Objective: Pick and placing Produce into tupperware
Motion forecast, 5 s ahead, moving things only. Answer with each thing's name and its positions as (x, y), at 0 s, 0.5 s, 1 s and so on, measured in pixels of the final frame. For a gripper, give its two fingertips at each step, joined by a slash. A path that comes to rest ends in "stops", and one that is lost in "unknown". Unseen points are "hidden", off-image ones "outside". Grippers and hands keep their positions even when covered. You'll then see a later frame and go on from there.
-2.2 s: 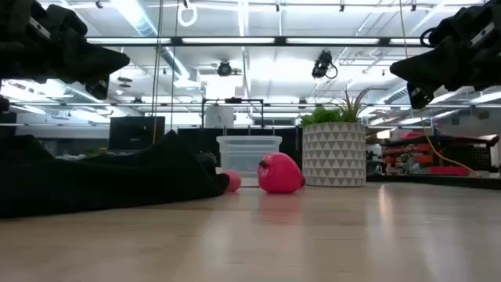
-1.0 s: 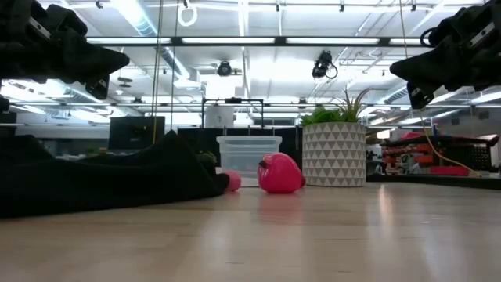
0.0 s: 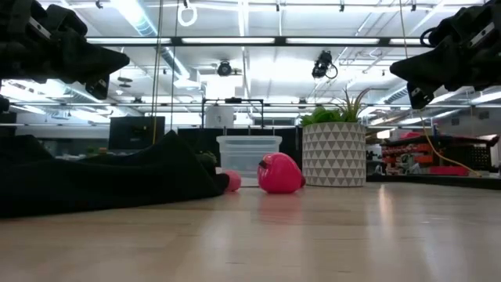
robot's left gripper: (129, 63)/(127, 60) (129, 63)/(127, 61) (129, 63)/(127, 60) (129, 63)/(127, 60) (129, 59)/(128, 56) (138, 76)/(138, 75) (138, 76)/(138, 74) (126, 2)/(125, 1) outside (184, 20)/(185, 19) (184, 82)/(182, 81)
robot's right gripper: (392, 69)/(390, 71) (392, 69)/(390, 71) (392, 69)/(390, 71) (392, 69)/(390, 71) (392, 69)/(390, 72) (392, 69)/(390, 72) (382, 76)/(382, 79) (385, 12)/(384, 15) outside outside (369, 19)/(370, 20)

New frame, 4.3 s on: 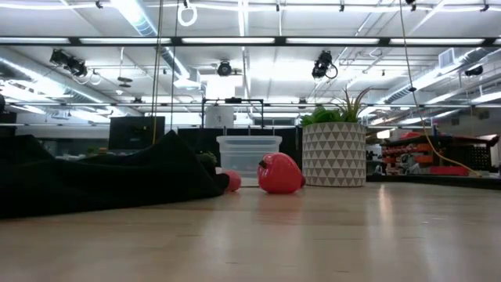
robot's left gripper: outside (180, 60)/(179, 60) (181, 106)/(182, 105) (172, 114)/(172, 114) (161, 139)/(162, 138) (163, 148)/(171, 144) (167, 170)/(167, 170) (174, 176)/(172, 176) (173, 176)/(172, 176) (159, 164)/(156, 163) (214, 103)/(220, 95)
robot's right gripper: outside (370, 14)/(370, 15) (367, 25)/(367, 25) (364, 28)/(365, 28) (364, 29)/(364, 30) (361, 31)/(361, 32) (358, 31)/(358, 32) (355, 35)/(355, 36) stops

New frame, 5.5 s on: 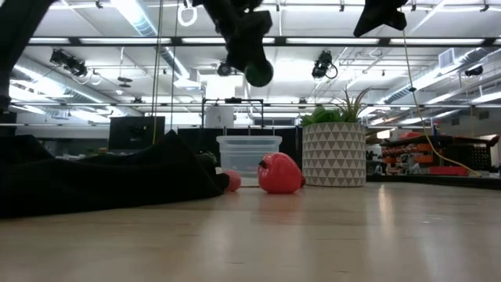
round green toy produce: (258, 73) (248, 94) (250, 109) (252, 128) (251, 143) (250, 146) (248, 148) (240, 157) (238, 162) (241, 163) (242, 166)
robot's left gripper: (261, 83)/(267, 74) (250, 102)/(253, 98) (253, 117)/(254, 114) (254, 136)/(254, 135) (254, 150)/(253, 149) (252, 152)/(252, 151) (250, 153)/(250, 150) (235, 168)/(233, 166) (241, 168)/(240, 168) stops

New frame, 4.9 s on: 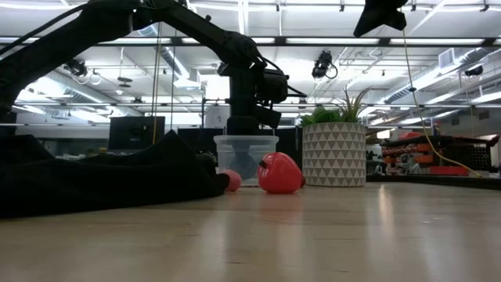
robot's left gripper: (244, 167)/(243, 168) (253, 135)/(252, 133) (240, 68)/(244, 55) (208, 50)/(214, 34) (224, 38)/(229, 24) outside (215, 25)/(218, 18) (177, 72)/(179, 66) (175, 97)/(172, 91) (184, 128)/(174, 121) (196, 142)/(190, 137)

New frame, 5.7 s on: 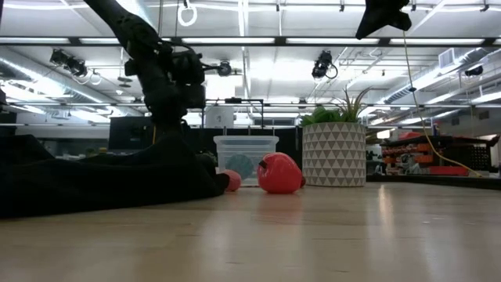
purple striped toy onion: hidden hidden hidden hidden hidden hidden hidden hidden hidden (187, 129) (223, 85)
robot's left gripper: (190, 159)/(185, 151) (198, 157)/(191, 148) (193, 174)/(187, 169) (204, 174)/(199, 170) (204, 174)/(197, 172) (203, 174)/(197, 174) (203, 174)/(198, 174) (203, 174)/(198, 174) (205, 161)/(201, 161) (189, 132)/(186, 130) (226, 83)/(227, 79)

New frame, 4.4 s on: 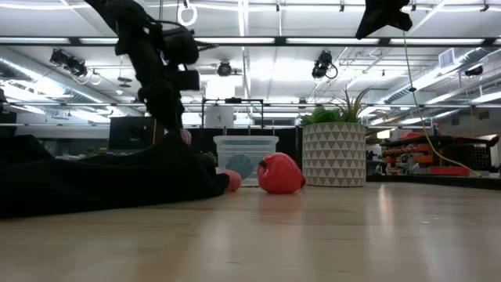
purple striped toy onion: (179, 140) (217, 83) (241, 97) (243, 126) (243, 138) (241, 148) (240, 154) (240, 154) (243, 158) (255, 172) (255, 172)
robot's left gripper: (184, 141)/(180, 140) (221, 85)/(222, 81) (249, 97)/(248, 94) (249, 128)/(246, 127) (250, 134)/(247, 134) (249, 149)/(245, 149) (249, 153)/(240, 156) (250, 153)/(239, 157) (249, 153)/(238, 157) (248, 152)/(237, 156) (275, 98)/(268, 94)

